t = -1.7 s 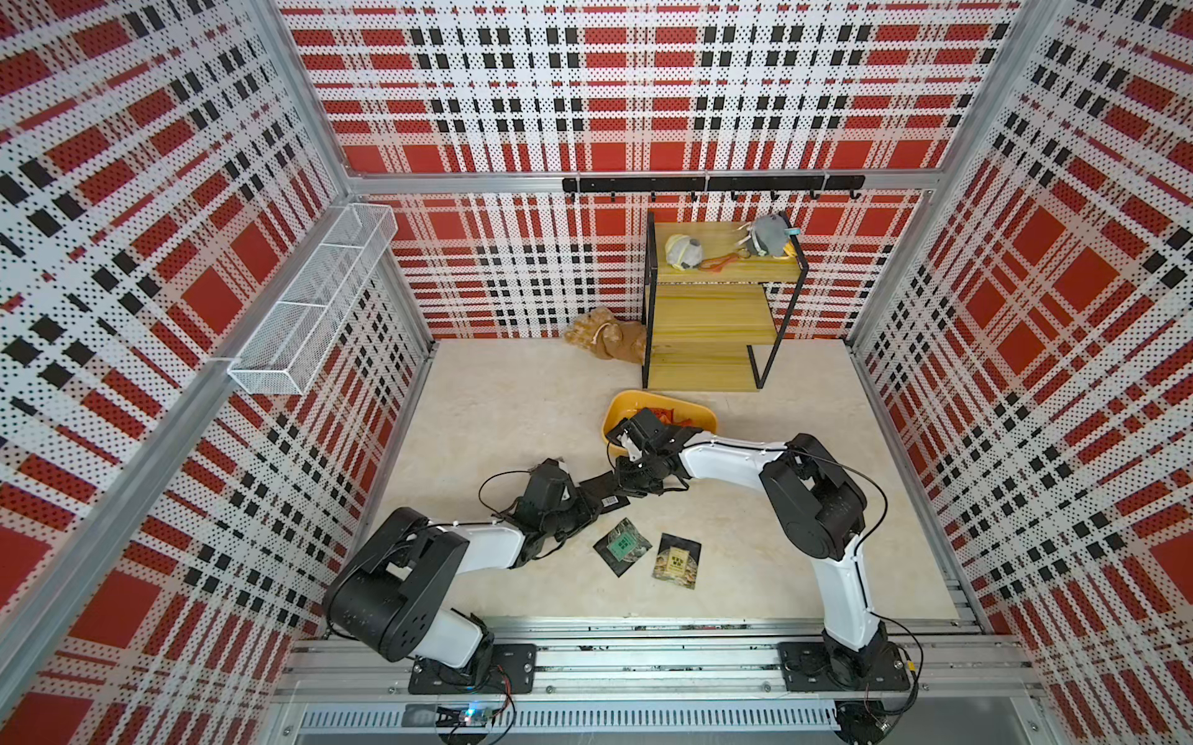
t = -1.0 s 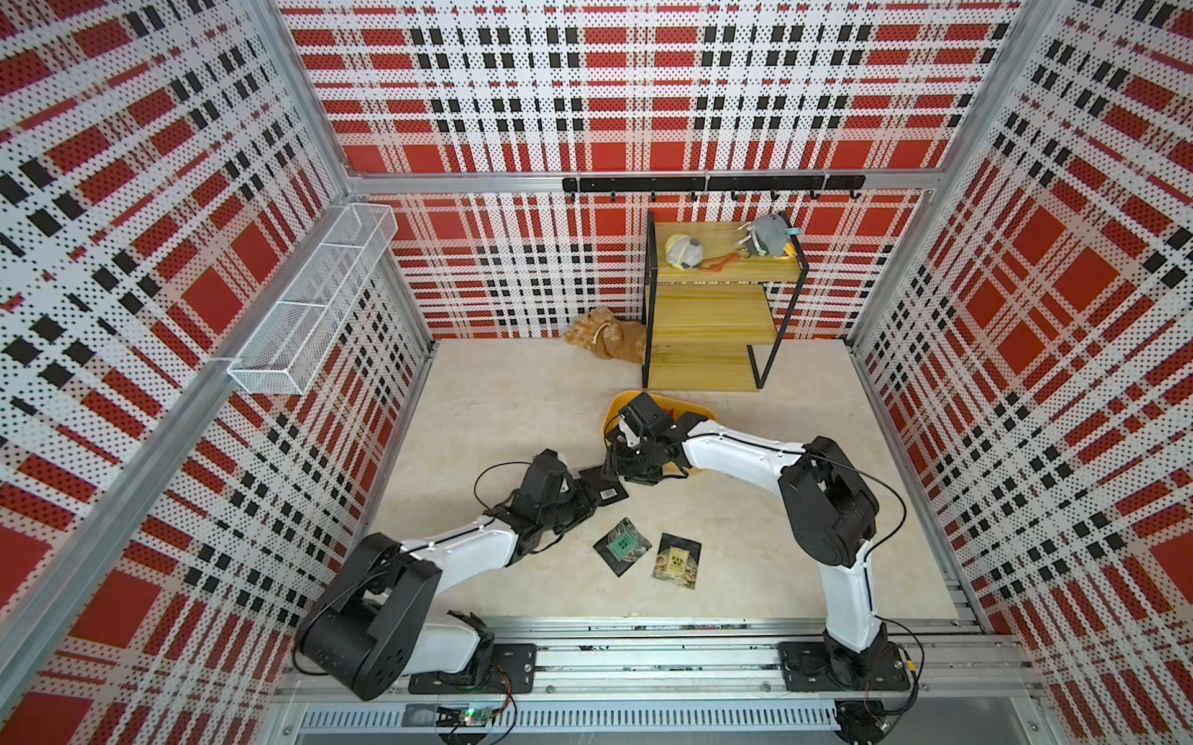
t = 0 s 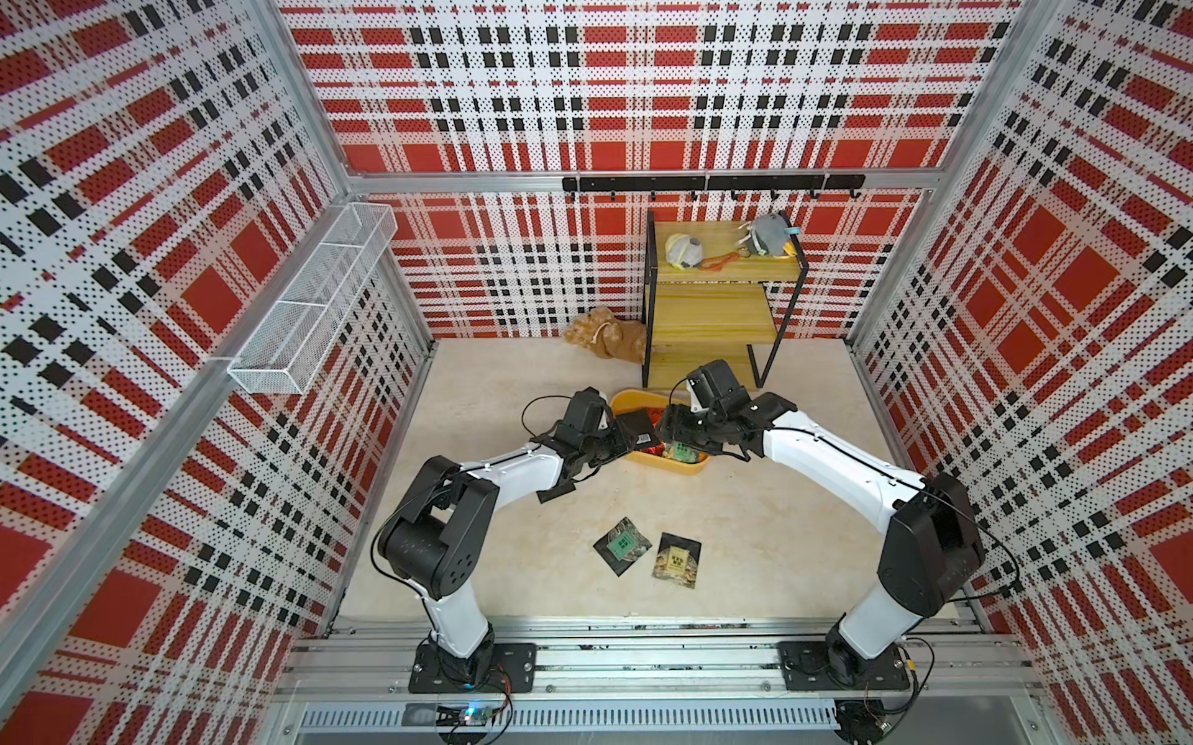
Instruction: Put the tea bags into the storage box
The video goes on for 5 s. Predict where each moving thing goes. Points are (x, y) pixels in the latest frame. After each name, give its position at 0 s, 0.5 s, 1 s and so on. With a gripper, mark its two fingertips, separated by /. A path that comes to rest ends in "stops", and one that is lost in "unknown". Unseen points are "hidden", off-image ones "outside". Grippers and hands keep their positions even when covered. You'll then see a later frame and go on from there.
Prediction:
dark tea bag with yellow label: (554, 482) (553, 482) (552, 481) (552, 480) (551, 479) (550, 478) (550, 476) (550, 474) (562, 458) (576, 438) (591, 419)
robot's left gripper: (629, 443)/(638, 438) (580, 423)/(595, 413) (525, 502)/(538, 486) (524, 509)/(536, 493) (529, 500)/(542, 485) (537, 494)/(549, 481) (544, 494)/(556, 482) (552, 487)/(558, 480) (551, 486)/(552, 485) (545, 464)/(546, 463) (593, 433)/(594, 432)
robot's right gripper: (655, 431)/(683, 440) (629, 438)/(655, 444) (568, 467)/(570, 467) (558, 475)/(559, 475) (560, 484)/(562, 484) (560, 484)/(561, 484) (560, 484)/(561, 484) (560, 485)/(562, 485) (554, 482)/(567, 482) (571, 434)/(594, 438) (653, 413)/(677, 421)

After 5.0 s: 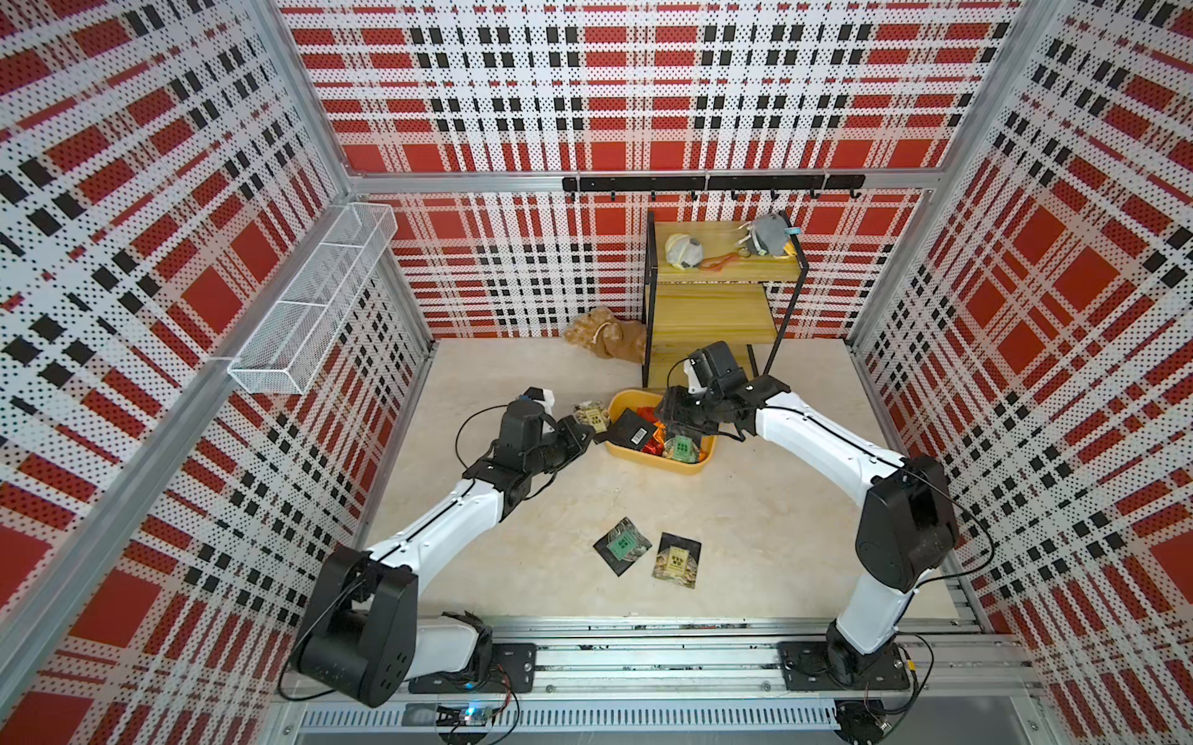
dark tea bag with yellow label: (591, 419) (620, 425) (649, 430) (651, 428) (651, 428) (651, 428) (651, 428) (651, 428) (651, 428) (651, 428) hidden
dark tea bag with green label: (623, 546) (623, 546) (623, 546) (623, 546) (623, 546) (623, 546) (621, 546) (621, 546) (621, 543) (613, 536) (624, 500)
robot's left gripper: (593, 433)/(594, 432) (635, 443)/(646, 436) (605, 445)/(624, 431) (582, 534)/(599, 517) (582, 553)/(597, 534) (587, 561)/(603, 541) (592, 556)/(606, 540) (594, 554)/(602, 545) (598, 547)/(601, 545) (598, 535)/(598, 535) (598, 487)/(599, 486)
robot's right gripper: (653, 413)/(677, 421) (670, 419)/(694, 427) (649, 458)/(673, 463) (618, 510)/(642, 514) (621, 525)/(623, 526) (621, 535)/(623, 536) (617, 536)/(619, 536) (617, 535)/(619, 536) (618, 533)/(620, 534) (617, 521)/(628, 523) (642, 477)/(662, 483)

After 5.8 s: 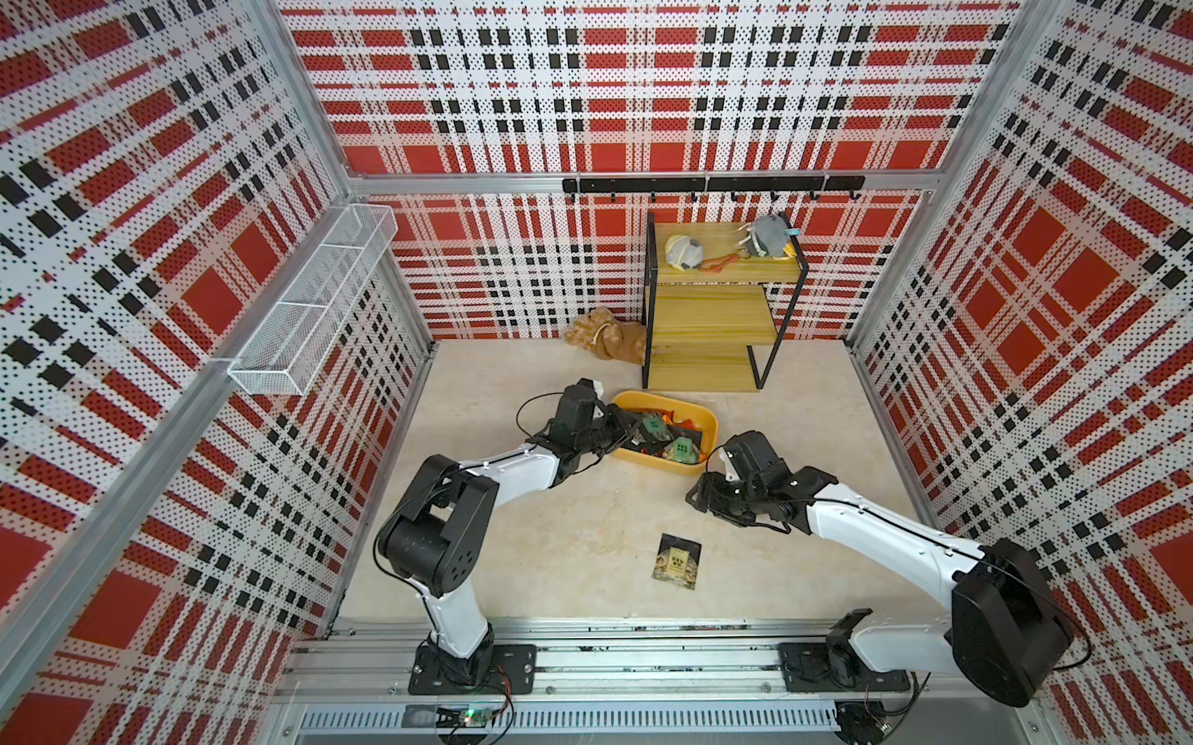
dark tea bag with yellow label: (677, 561) (677, 561) (676, 559) (670, 548) (665, 533) stops
robot's left gripper: (636, 422)/(641, 418) (626, 419)/(642, 405) (612, 468)/(632, 454) (614, 518)/(633, 505) (636, 544)/(652, 531) (637, 551)/(652, 536) (642, 550)/(658, 535) (649, 549)/(660, 540) (653, 545)/(657, 541) stops
robot's right gripper: (687, 498)/(711, 508) (683, 529)/(691, 532) (669, 547)/(671, 548) (659, 529)/(661, 529) (653, 515)/(655, 515) (653, 515)/(655, 515) (653, 515)/(655, 515) (652, 515)/(654, 516) (652, 515)/(653, 516) (645, 511)/(659, 516) (644, 476)/(666, 486)

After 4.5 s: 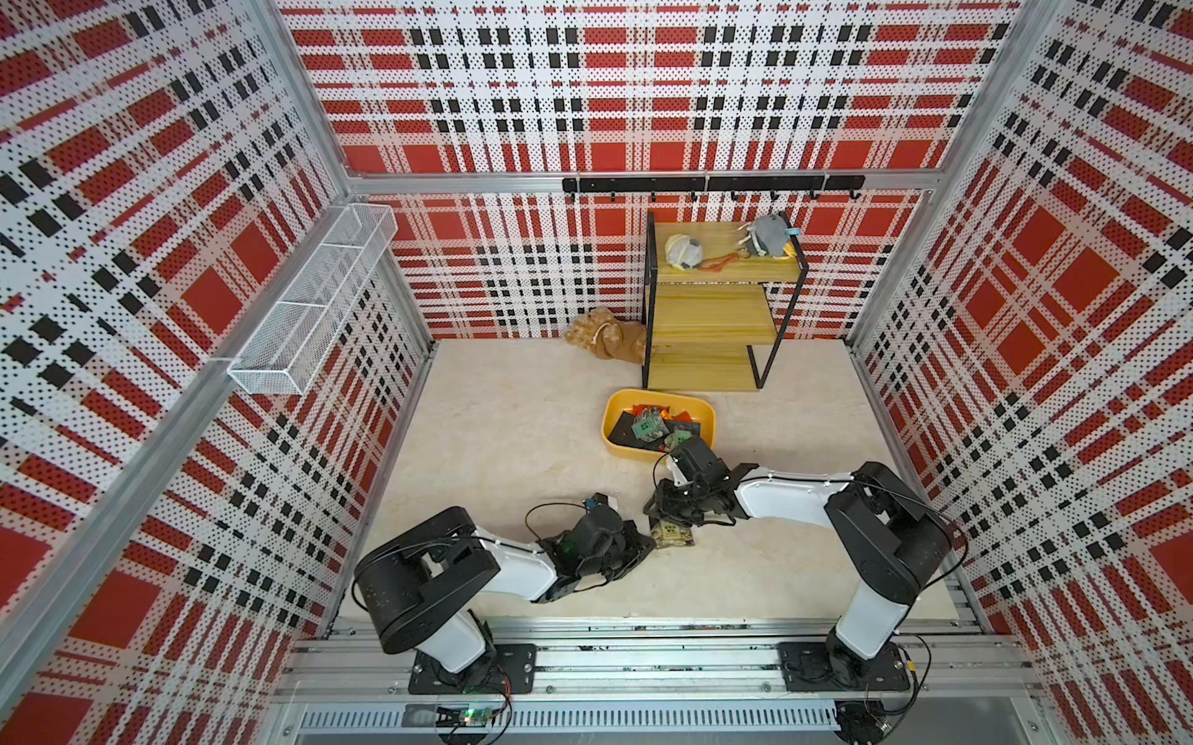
dark tea bag with yellow label: (671, 527) (671, 527) (673, 529) (672, 529) (670, 529) (668, 527) (669, 523) (668, 509) (668, 496) (672, 443) (676, 433)
robot's left gripper: (653, 545)/(654, 545) (654, 540)/(655, 539) (656, 522)/(657, 522) (644, 538)/(656, 527) (644, 547)/(657, 536) (649, 546)/(662, 536) (655, 544)/(660, 540) (659, 540)/(660, 539) (657, 514)/(658, 514) (657, 455)/(657, 455) (665, 444)/(667, 443)
robot's right gripper: (645, 511)/(659, 516) (644, 476)/(666, 486) (674, 466)/(696, 478) (685, 513)/(686, 514) (678, 519)/(680, 520) (676, 518)/(677, 519) (676, 517)/(677, 518) (668, 509)/(685, 518) (682, 483)/(703, 493) (708, 475)/(730, 487) (727, 470)/(750, 483)

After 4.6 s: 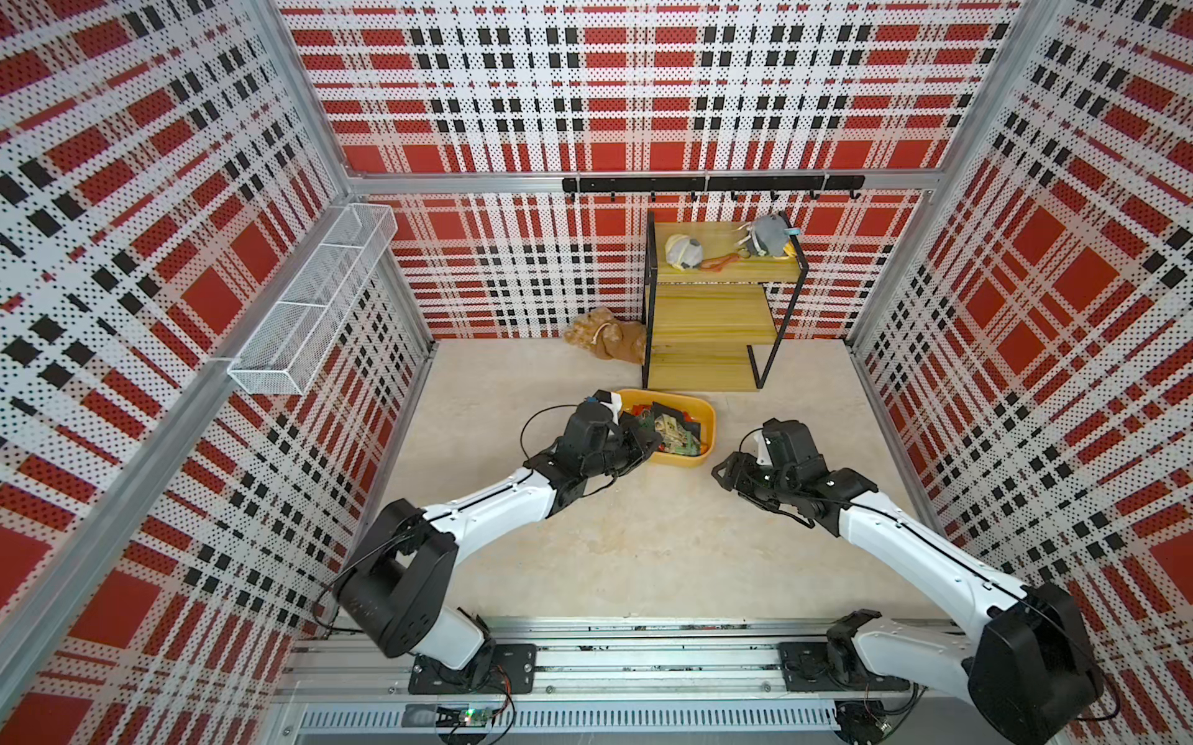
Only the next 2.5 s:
robot's left gripper: (660, 439)/(660, 438) (662, 446)/(670, 440) (593, 418)/(624, 398) (453, 440)/(500, 422) (447, 462)/(493, 445) (444, 446)/(491, 429)
robot's right gripper: (714, 472)/(736, 485) (727, 471)/(750, 484) (733, 461)/(772, 484) (783, 443)/(830, 464) (804, 451)/(854, 467) (795, 437)/(845, 448)

